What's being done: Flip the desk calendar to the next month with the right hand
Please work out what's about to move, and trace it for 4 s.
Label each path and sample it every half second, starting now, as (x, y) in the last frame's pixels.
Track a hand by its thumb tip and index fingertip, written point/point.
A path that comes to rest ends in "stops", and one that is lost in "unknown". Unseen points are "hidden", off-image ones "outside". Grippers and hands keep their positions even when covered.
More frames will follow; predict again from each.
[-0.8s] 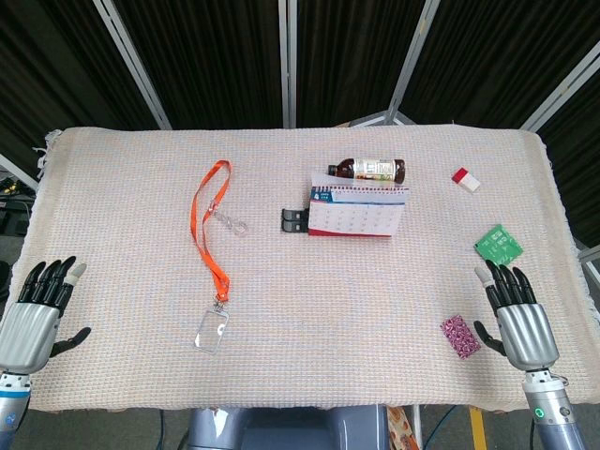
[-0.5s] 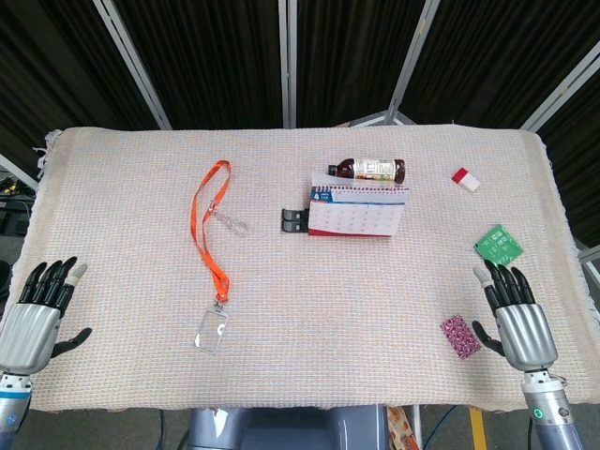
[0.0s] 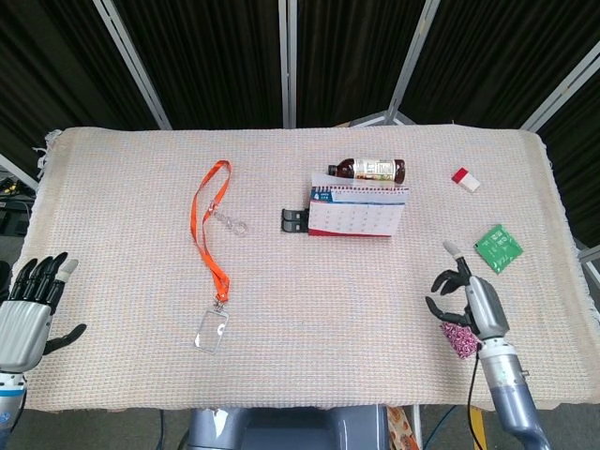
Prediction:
desk calendar: (357, 207) (357, 207) (357, 207) (357, 207) (354, 206) (348, 204) (345, 194) (347, 184) (348, 188)
right robot hand: (427, 298)/(445, 244) (392, 286)/(409, 241) (363, 274)/(381, 238) (365, 265)/(384, 232) (360, 256)/(380, 225) (345, 249)/(364, 216) (346, 228)/(354, 195) (374, 207)/(386, 158) (374, 215)/(382, 162)

